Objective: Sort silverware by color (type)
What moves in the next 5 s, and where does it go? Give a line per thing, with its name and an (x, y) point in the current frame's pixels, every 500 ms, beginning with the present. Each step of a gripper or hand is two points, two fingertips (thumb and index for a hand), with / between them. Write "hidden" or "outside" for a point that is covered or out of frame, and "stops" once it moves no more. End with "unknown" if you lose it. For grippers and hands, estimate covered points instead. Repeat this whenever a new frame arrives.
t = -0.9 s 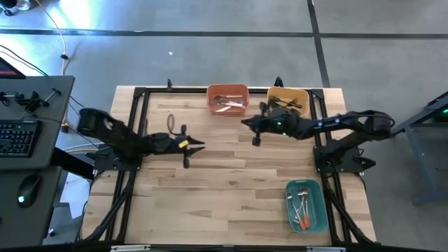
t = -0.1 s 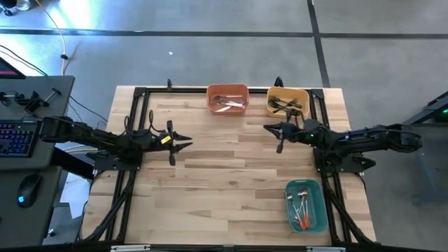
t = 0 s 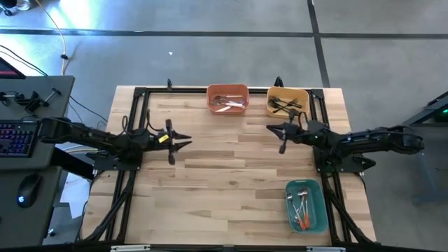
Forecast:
human hand: outside outside outside outside outside outside outside outside outside (28, 215)/(19, 198) (35, 195)/(27, 179)
robot's left gripper: (192, 138)/(192, 142) (187, 135)/(188, 139) (180, 131)/(181, 134) (175, 130)/(176, 134) (174, 130)/(175, 133) (175, 129)/(176, 133) (176, 136)/(176, 140) (176, 130)/(176, 134) stops
robot's right gripper: (266, 127)/(266, 127) (272, 126)/(272, 126) (274, 126)/(274, 126) (278, 127)/(278, 127) stops

